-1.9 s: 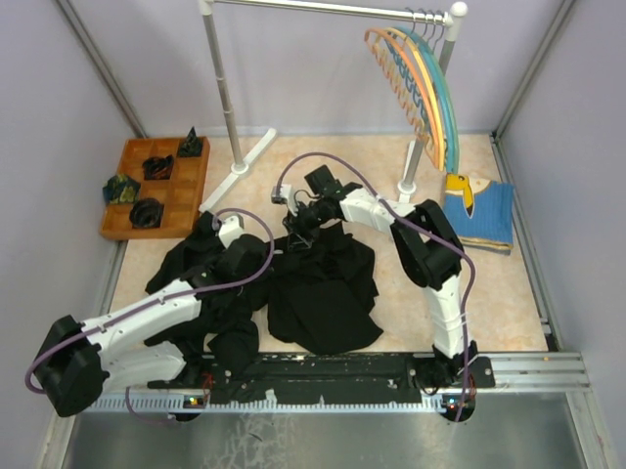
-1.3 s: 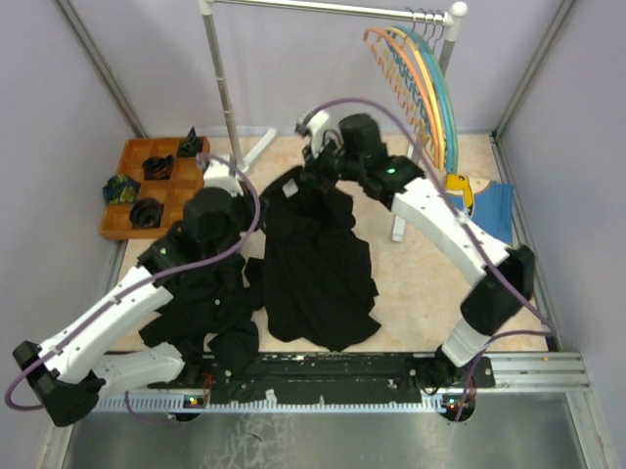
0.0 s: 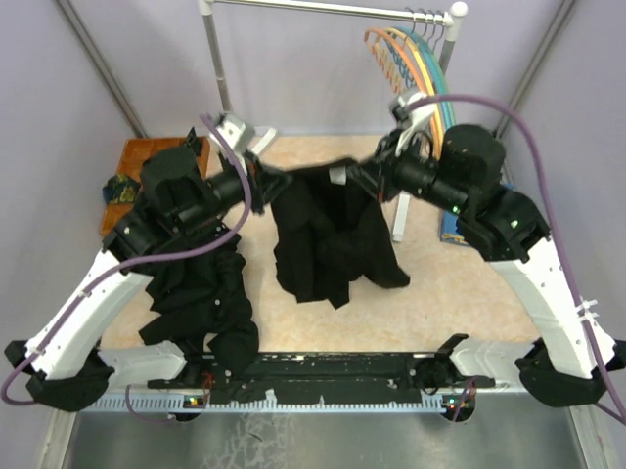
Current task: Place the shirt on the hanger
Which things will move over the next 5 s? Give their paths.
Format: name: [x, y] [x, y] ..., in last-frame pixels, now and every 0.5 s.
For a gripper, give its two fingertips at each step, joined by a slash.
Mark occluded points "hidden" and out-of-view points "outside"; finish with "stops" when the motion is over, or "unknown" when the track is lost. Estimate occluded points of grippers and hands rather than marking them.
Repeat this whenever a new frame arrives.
black shirt: [333, 231] [342, 265] [342, 268] [342, 268] [342, 268] [339, 266] [338, 264] [338, 264] [338, 261] [333, 216] [335, 154]
robot's left gripper: [289, 172]/[290, 173] [298, 287]/[301, 289] [287, 265]/[311, 275] [277, 286]/[300, 290] [281, 294]/[303, 296] [287, 306]/[312, 306] [273, 307]/[298, 304] [279, 307]/[298, 301] [286, 295]/[287, 295] [291, 168]/[291, 168] [276, 60]/[276, 60]
robot's right gripper: [349, 168]/[350, 167] [349, 275]/[361, 271] [354, 272]/[381, 261] [355, 299]/[372, 292] [361, 309]/[373, 305] [353, 290]/[354, 289] [344, 282]/[345, 281] [344, 282]/[344, 282] [352, 274]/[352, 273] [353, 147]/[354, 147] [416, 21]/[417, 21]

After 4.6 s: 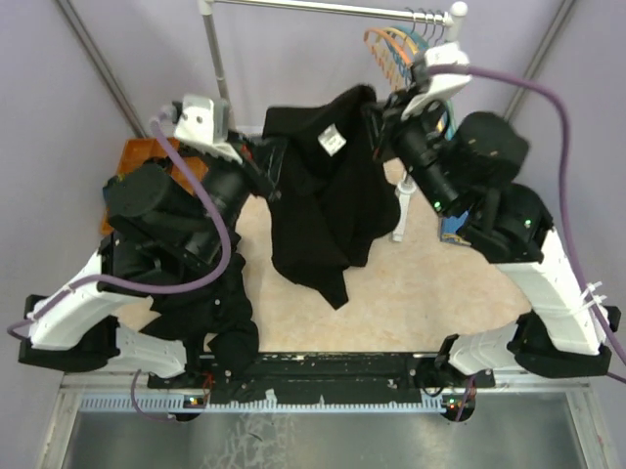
black shirt: [328, 190] [338, 139] [338, 240] [347, 288] stops
robot's left gripper: [287, 132]/[287, 132] [275, 57]/[275, 57] [303, 149]/[303, 149] [299, 272]/[299, 272] [300, 278]/[305, 279] [286, 284]/[305, 288] [275, 278]/[306, 284] [270, 278]/[303, 285] [272, 281]/[303, 291] stops
robot's right gripper: [365, 102]/[366, 102] [419, 16]/[421, 15] [360, 124]/[361, 123] [368, 244]/[369, 244] [353, 247]/[376, 239] [354, 254]/[387, 246] [359, 239]/[396, 232] [371, 89]/[414, 86] [386, 52]/[416, 53] [385, 58]/[412, 59] [385, 65]/[411, 65]

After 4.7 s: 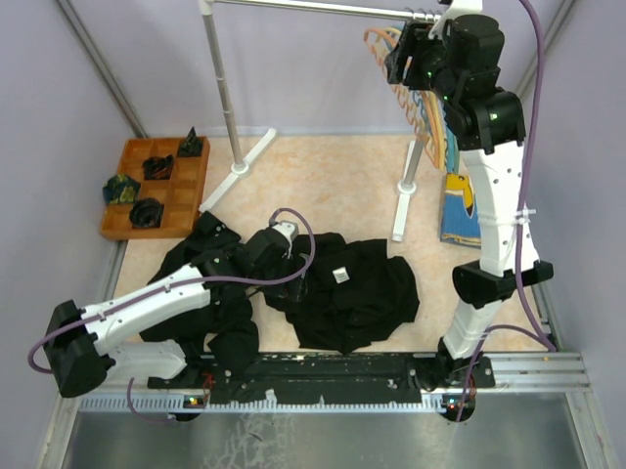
orange hanger: [406, 90] [405, 90] [403, 89] [401, 88] [395, 85] [390, 93] [387, 150] [395, 217] [397, 244] [414, 257] [407, 267]
robot's left gripper: [275, 280]/[305, 290] [275, 282]/[304, 291] [276, 284]/[305, 294] [277, 286]/[305, 296] [276, 285]/[304, 294] [267, 271]/[298, 280] [266, 265]/[297, 274] [274, 281]/[302, 285] [285, 293]/[302, 294] [288, 287]/[289, 287] [288, 266]/[288, 266]
robot's right gripper: [387, 59]/[414, 60] [386, 65]/[413, 65] [389, 74]/[416, 74] [398, 80]/[407, 80] [396, 73]/[400, 72] [400, 75]/[404, 74] [394, 144]/[398, 142] [405, 208]/[408, 206] [407, 235]/[410, 234] [420, 243]/[424, 241] [426, 250]/[430, 247]

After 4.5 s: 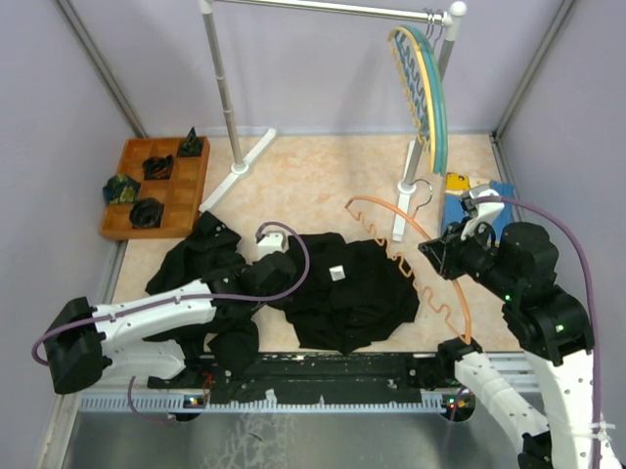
black shirt: [346, 290] [343, 290] [341, 289] [338, 288] [334, 282] [318, 269] [313, 255] [313, 240] [314, 226] [318, 223] [322, 219]
orange hanger: [415, 258] [406, 267] [398, 277] [389, 282] [371, 266] [348, 245] [347, 237] [355, 235] [362, 232] [365, 229] [368, 227]
robot's left gripper: [288, 287]/[289, 287] [288, 264]/[288, 264] [285, 255]/[285, 255] [288, 249]/[288, 249] [292, 231]/[292, 231] [296, 200]/[296, 200] [312, 188]/[312, 188] [318, 166]/[318, 166] [318, 173]/[318, 173] [340, 194]/[340, 194] [348, 210]/[353, 217]
robot's right gripper: [421, 243]/[425, 242] [425, 252]/[429, 249] [406, 280]/[408, 276] [390, 274]/[393, 270] [373, 260]/[375, 256] [342, 240]/[344, 237] [332, 222]/[334, 219] [390, 181]/[394, 179] [364, 225]/[367, 222] [352, 217]/[354, 214] [360, 210]/[363, 208]

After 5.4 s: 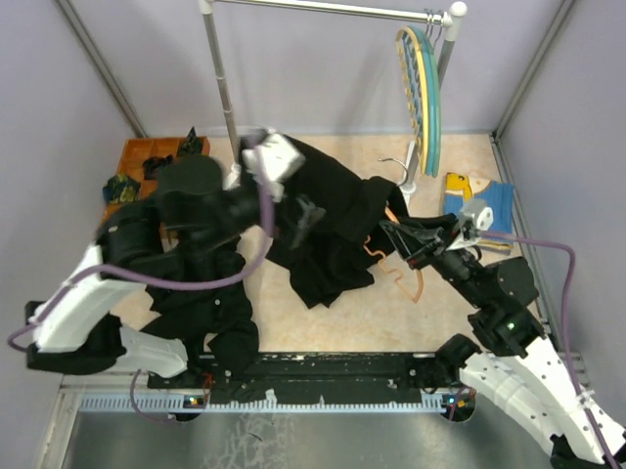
black shirt: [325, 217] [339, 230] [348, 240] [346, 251] [326, 250] [313, 252] [320, 267] [318, 286] [314, 290] [303, 288] [291, 272]
orange hanger: [370, 225] [392, 242] [410, 252] [412, 262] [396, 264] [377, 259] [365, 257] [360, 278] [357, 282] [345, 266] [320, 204]
robot's left gripper: [290, 172]/[324, 209] [251, 168]/[289, 203] [234, 181]/[272, 208] [277, 184]/[293, 196] [249, 161]/[249, 161] [238, 147]/[260, 158] [253, 135]/[293, 176] [331, 223]/[333, 256] [333, 268]/[332, 277] [322, 262]/[322, 266] [286, 210]/[289, 214]
robot's right gripper: [381, 217]/[384, 214] [402, 243]/[404, 240] [448, 249]/[451, 245] [440, 256]/[443, 252] [433, 261]/[435, 257] [414, 258]/[416, 253] [396, 250]/[398, 245] [386, 272]/[388, 267] [385, 282]/[385, 276] [403, 257]/[421, 229] [408, 239]/[432, 228]

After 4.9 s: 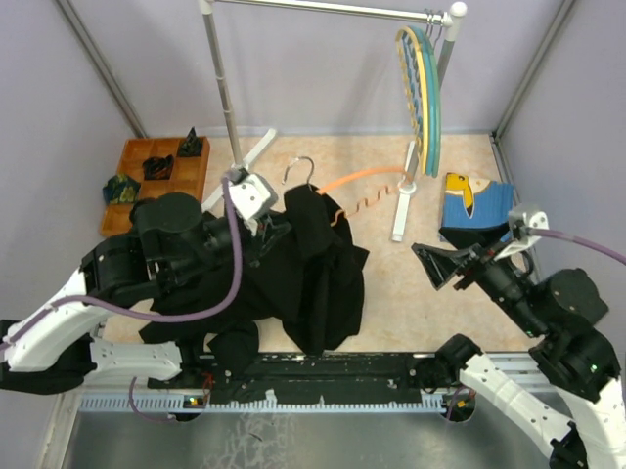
black shirt: [291, 274] [289, 264] [288, 260] [288, 260] [288, 260] [286, 263] [286, 268] [289, 267] [296, 263] [301, 259] [312, 254]
orange hanger: [321, 207] [319, 190] [316, 179] [316, 179] [316, 179] [313, 186] [302, 202] [298, 211] [302, 212] [307, 209] [314, 205]
robot's left gripper: [290, 219]/[293, 222] [290, 197]/[293, 200] [292, 195]/[295, 198] [292, 195]/[295, 198] [292, 195]/[295, 198] [292, 197]/[295, 201] [269, 222]/[272, 225] [269, 230]/[272, 234] [272, 233]/[274, 237] [276, 235]/[278, 238] [281, 235]/[284, 238]
robot's right gripper: [414, 241]/[439, 226] [379, 229]/[392, 233] [338, 254]/[349, 262] [343, 240]/[347, 253] [334, 244]/[337, 257] [340, 248]/[340, 248] [368, 207]/[368, 208] [385, 198]/[385, 199] [404, 186]/[405, 187] [415, 179]/[416, 179] [431, 168]/[432, 168]

